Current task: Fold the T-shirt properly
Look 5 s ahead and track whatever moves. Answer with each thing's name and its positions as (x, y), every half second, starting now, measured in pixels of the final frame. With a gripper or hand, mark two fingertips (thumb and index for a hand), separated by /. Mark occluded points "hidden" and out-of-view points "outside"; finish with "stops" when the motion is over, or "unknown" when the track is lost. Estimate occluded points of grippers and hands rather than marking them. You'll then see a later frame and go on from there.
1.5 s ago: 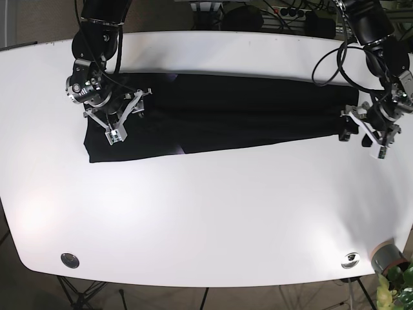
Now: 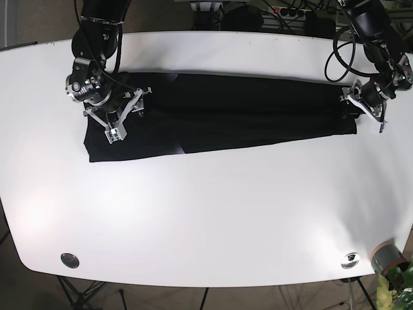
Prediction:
black printed T-shirt: (210, 115) (200, 116) (190, 117) (181, 118) stops
robot's left gripper: (348, 117)/(337, 117) (344, 133)/(340, 131) (284, 137)/(280, 134) (233, 143)/(229, 141) (228, 140)/(209, 133) (243, 171)/(220, 162) (276, 163)/(255, 158) (261, 159)/(242, 154) (295, 179)/(273, 172) (280, 144)/(269, 139) (273, 139)/(266, 137)
robot's right gripper: (144, 114)/(124, 119) (144, 114)/(124, 119) (144, 114)/(124, 120) (144, 114)/(124, 119) (147, 114)/(127, 119) (144, 133)/(123, 138) (103, 132)/(87, 129) (96, 120)/(83, 115) (101, 115)/(89, 109) (124, 119)/(111, 115) (123, 113)/(121, 112)

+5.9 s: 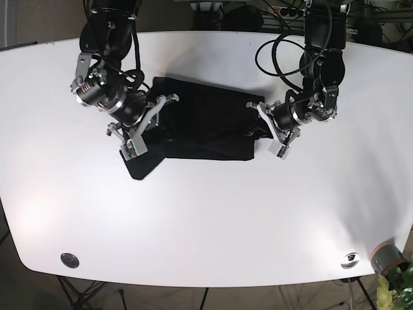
black printed T-shirt: (193, 125) (208, 128) (208, 128) (214, 127) (219, 127) (220, 129) (221, 129) (221, 130) (220, 130) (218, 135) (221, 141)
robot's left gripper: (253, 135)/(246, 132) (253, 135)/(247, 132) (253, 135)/(247, 132) (255, 137)/(249, 133) (296, 158)/(289, 156) (291, 153)/(284, 149) (248, 133)/(242, 127) (259, 120)/(253, 116) (256, 125)/(250, 121) (258, 140)/(252, 136) (254, 170)/(248, 166)
robot's right gripper: (171, 140)/(168, 141) (208, 135)/(206, 136) (232, 123)/(209, 143) (233, 127)/(206, 149) (206, 130)/(178, 146) (198, 138)/(176, 150) (188, 159)/(185, 161) (185, 157)/(182, 158) (176, 158)/(172, 160) (170, 147)/(167, 149) (178, 127)/(174, 129)

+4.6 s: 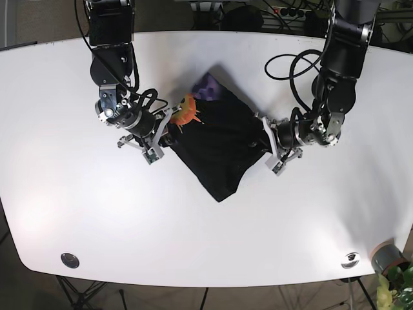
black printed T-shirt: (217, 136) (221, 142) (225, 142) (225, 142) (227, 141) (249, 139) (300, 130) (355, 120) (400, 111) stops
robot's left gripper: (256, 147)/(250, 143) (255, 175)/(249, 171) (256, 204)/(249, 199) (257, 203)/(224, 196) (227, 164)/(198, 153) (253, 153)/(226, 140) (333, 140)/(309, 129) (398, 121)/(376, 114) outside/(393, 130) (385, 171)/(360, 157) (327, 153)/(296, 141)
robot's right gripper: (171, 143)/(167, 145) (182, 122)/(179, 124) (185, 125)/(181, 127) (182, 130)/(178, 132) (165, 132)/(162, 134) (150, 136)/(146, 138) (149, 139)/(145, 140) (149, 144)/(145, 145) (148, 135)/(144, 137) (139, 133)/(135, 135) (126, 115)/(121, 116)

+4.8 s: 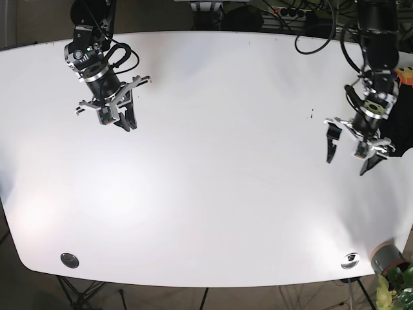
robot's left gripper: (356, 168)/(327, 156) (300, 123)/(268, 108) (281, 70)/(255, 55) (287, 14)/(260, 6) (289, 35)/(260, 30) (298, 43)/(269, 39) (303, 74)/(266, 69) (318, 94)/(281, 91) (323, 108)/(286, 106) stops
robot's right gripper: (131, 127)/(127, 128) (128, 86)/(124, 87) (116, 38)/(112, 38) (123, 2)/(119, 3) (112, 28)/(108, 29) (112, 36)/(108, 37) (111, 85)/(107, 86) (132, 117)/(119, 123) (184, 104)/(171, 119) (196, 107)/(184, 121) (199, 107)/(188, 121)

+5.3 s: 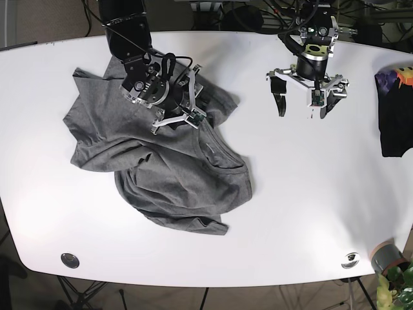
gray T-shirt: (160, 139) (159, 139) (159, 139) (159, 139) (158, 139) (155, 138) (152, 137) (154, 138) (163, 145) (176, 154) (216, 218)
human hand: outside outside outside outside outside outside outside outside outside (383, 199)/(392, 193) (388, 137)/(398, 132)
robot's left gripper: (322, 110)/(286, 108) (322, 111)/(286, 108) (323, 111)/(287, 108) (323, 111)/(287, 108) (323, 111)/(287, 108) (300, 111)/(264, 105) (264, 118)/(228, 108) (239, 116)/(208, 102) (225, 121)/(223, 120) (266, 155)/(264, 154) (333, 227)/(331, 226)
robot's right gripper: (203, 107)/(192, 121) (193, 116)/(181, 129) (195, 119)/(182, 133) (195, 116)/(183, 129) (189, 127)/(187, 129) (162, 178)/(160, 179) (141, 217)/(139, 219) (141, 215)/(140, 217) (118, 226)/(116, 227) (95, 254)/(92, 255) (66, 301)/(63, 301)

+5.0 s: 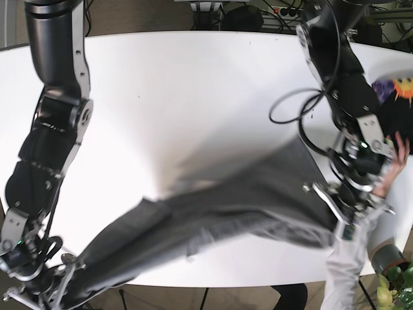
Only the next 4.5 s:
black printed T-shirt: (398, 118) (324, 249) hidden hidden hidden hidden hidden hidden hidden hidden
gray T-shirt: (216, 218) (194, 276) (196, 216) (198, 173) (202, 157) (205, 142) (205, 138) stops
robot's left gripper: (333, 227)/(331, 226) (382, 275)/(380, 274) (363, 223)/(361, 223) (360, 159)/(359, 158) (360, 118)/(358, 118) (363, 107)/(353, 103) (370, 116)/(348, 108) (391, 130)/(369, 126) (395, 130)/(373, 126) (395, 128)/(373, 124)
robot's right gripper: (66, 301)/(63, 301) outside (43, 233)/(41, 233) (60, 160)/(58, 161) (66, 122)/(64, 123) (71, 100)/(69, 100) (82, 105)/(56, 109) (94, 132)/(67, 138) (107, 170)/(83, 176) (115, 176)/(94, 179)

